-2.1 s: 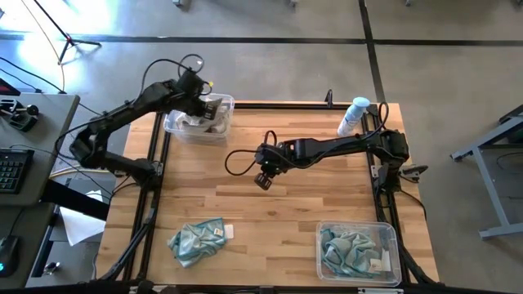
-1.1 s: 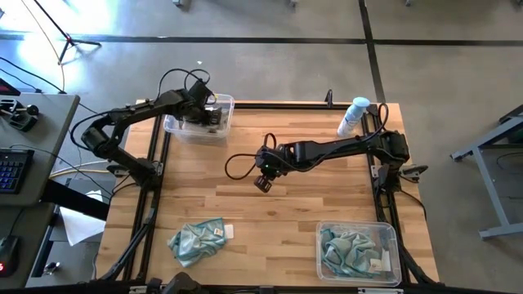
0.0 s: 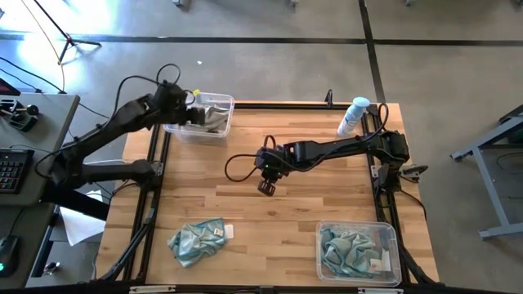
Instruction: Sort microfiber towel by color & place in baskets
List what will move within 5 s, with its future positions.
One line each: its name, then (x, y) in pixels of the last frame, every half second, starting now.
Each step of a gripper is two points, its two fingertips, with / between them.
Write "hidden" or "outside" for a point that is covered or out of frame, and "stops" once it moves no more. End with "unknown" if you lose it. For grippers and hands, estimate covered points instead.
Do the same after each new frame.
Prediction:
teal microfiber towel: (199, 241) (199, 241) (199, 241) (199, 241) (199, 241) (201, 244) (213, 237) (239, 216) (247, 211) (246, 214) (255, 220)
robot's left gripper: (197, 116)/(203, 116) (206, 150)/(211, 153) (202, 182)/(202, 182) (192, 203)/(192, 204) (194, 222)/(193, 229) (192, 244)/(191, 251) (208, 241)/(208, 241) (227, 209)/(227, 209) (238, 206)/(238, 206) (236, 210)/(236, 210) (251, 211)/(251, 211)
robot's right gripper: (262, 176)/(262, 176) (262, 176)/(262, 176) (255, 181)/(255, 181) (253, 195)/(253, 195) (259, 205)/(259, 205) (265, 209)/(265, 209) (265, 209)/(265, 209) (237, 219)/(238, 209) (239, 221)/(241, 205) (239, 219)/(240, 204) (243, 218)/(244, 207)

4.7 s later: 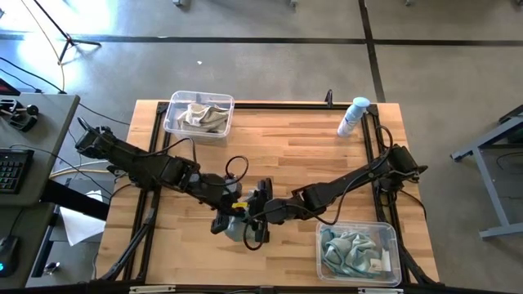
teal microfiber towel: (247, 217) (260, 222) (279, 219) (299, 216) (339, 239) (354, 248) (351, 249) stops
robot's left gripper: (244, 214)/(244, 214) (252, 206)/(252, 208) (245, 198)/(245, 204) stops
robot's right gripper: (240, 219)/(241, 204) (247, 217)/(247, 216) (258, 216)/(258, 215) (293, 216)/(293, 215) (342, 242)/(342, 242) (362, 256)/(362, 256) (356, 259)/(356, 259) (351, 253)/(352, 253) (351, 254)/(351, 254) (351, 254)/(354, 253) (355, 267)/(364, 261)

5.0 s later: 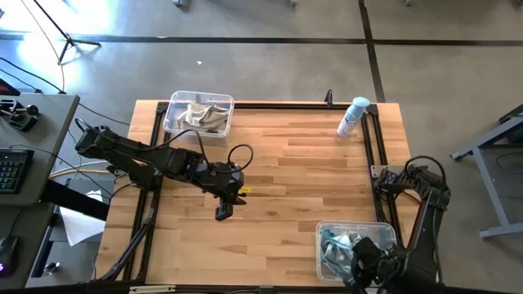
robot's left gripper: (246, 196)/(245, 203) (246, 195)/(246, 201) (246, 195)/(246, 201) (246, 195)/(246, 201) (244, 193)/(244, 200) (233, 185)/(233, 186) (212, 178)/(212, 178) (202, 172)/(202, 172) stops
robot's right gripper: (355, 267)/(364, 261) (359, 263)/(360, 263) (351, 255)/(351, 255) (350, 259)/(354, 257) (353, 263)/(361, 257) (323, 239)/(324, 239) (298, 221)/(298, 221) (291, 213)/(291, 213) (292, 205)/(292, 205) (301, 190)/(302, 190) (313, 186)/(313, 186)

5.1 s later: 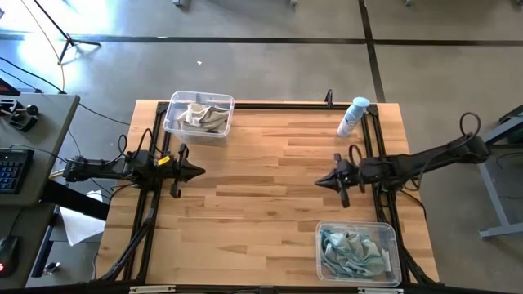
robot's right gripper: (315, 184)/(315, 184) (317, 175)/(317, 175) (321, 174)/(321, 174) (328, 170)/(328, 170) (329, 171)/(329, 171) (332, 175)/(332, 175) stops

